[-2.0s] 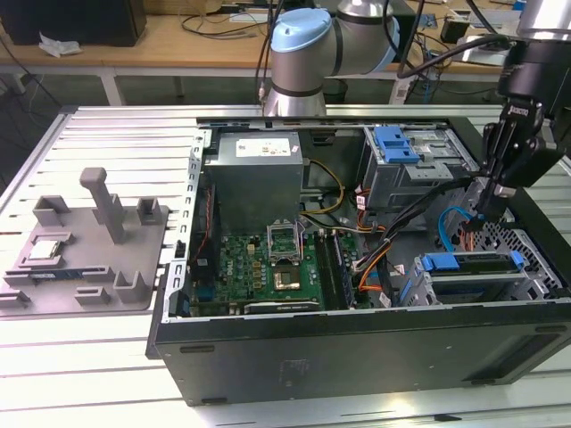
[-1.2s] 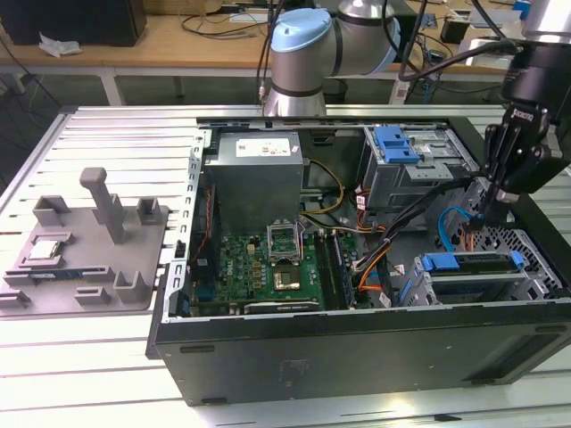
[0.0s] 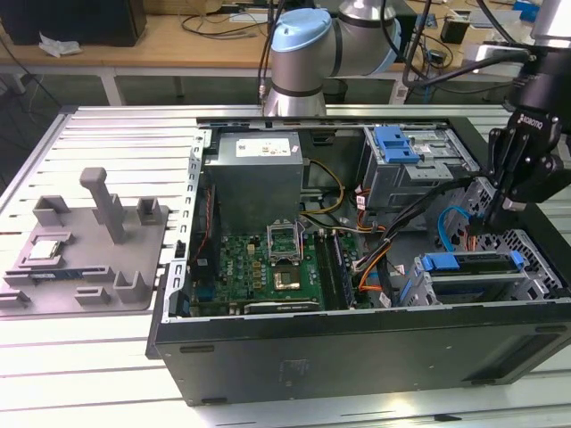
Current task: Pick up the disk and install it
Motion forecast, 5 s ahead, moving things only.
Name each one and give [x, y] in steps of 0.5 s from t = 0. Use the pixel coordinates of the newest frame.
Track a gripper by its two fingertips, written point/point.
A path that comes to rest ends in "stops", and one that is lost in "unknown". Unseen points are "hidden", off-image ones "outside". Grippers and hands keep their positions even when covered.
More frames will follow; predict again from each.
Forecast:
black power connector: [480, 228] [481, 229] [481, 230] [483, 231] [484, 232] [485, 233] [488, 235] [491, 237] stops
gripper: [495, 224]/[497, 227] [496, 225]/[499, 228] [495, 226]/[498, 229] [493, 229]/[496, 232] [493, 231]/[496, 234] [495, 228]/[497, 231] [495, 228]/[498, 232] [495, 232]/[498, 236] stops

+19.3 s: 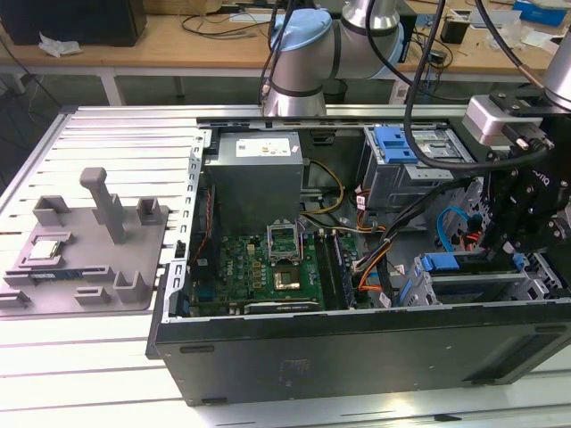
gripper: [488, 246]/[496, 259] [491, 242]/[499, 256] [496, 234]/[505, 248] [499, 225]/[508, 238] [497, 213]/[506, 226] [493, 202]/[503, 214] stops

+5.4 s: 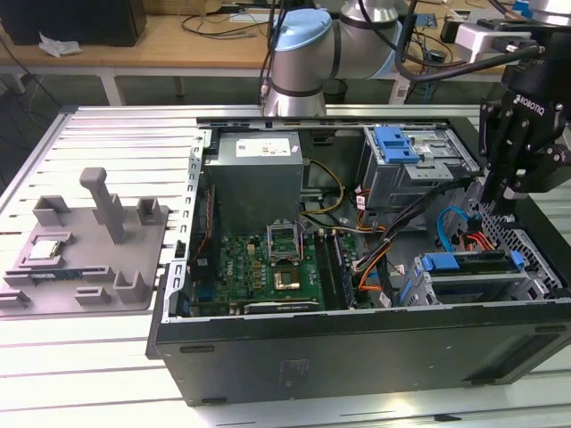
gripper: [488, 203]/[498, 214] [484, 205]/[494, 216] [482, 207]/[491, 218] [478, 209]/[488, 220] [478, 212]/[487, 223] [476, 215]/[485, 226] [475, 217]/[484, 228] [474, 218]/[483, 229] stops

